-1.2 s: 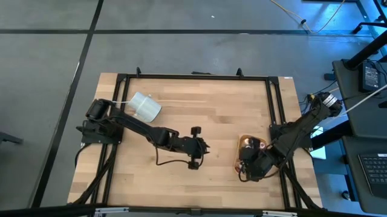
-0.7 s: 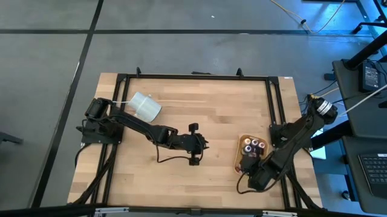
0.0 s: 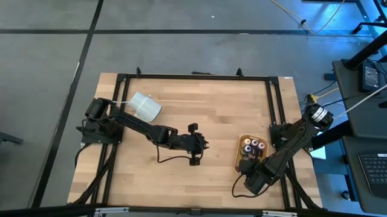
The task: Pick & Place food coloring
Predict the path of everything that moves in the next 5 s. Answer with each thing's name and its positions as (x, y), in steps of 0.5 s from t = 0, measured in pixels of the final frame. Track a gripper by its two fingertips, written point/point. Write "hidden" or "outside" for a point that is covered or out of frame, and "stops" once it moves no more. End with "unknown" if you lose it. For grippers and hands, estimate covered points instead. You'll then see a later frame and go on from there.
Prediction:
robot's left gripper: (208, 143)/(208, 147) (203, 140)/(203, 144) (178, 132)/(179, 135) (166, 126)/(166, 130) (158, 124)/(158, 127) (154, 118)/(154, 121) (152, 115)/(152, 117) stops
robot's right gripper: (247, 170)/(247, 166) (250, 167)/(250, 162) (245, 154)/(246, 149) (244, 146)/(243, 141) (246, 138)/(245, 133) (246, 130)/(245, 126) (247, 127)/(246, 122) (242, 121)/(243, 116) stops

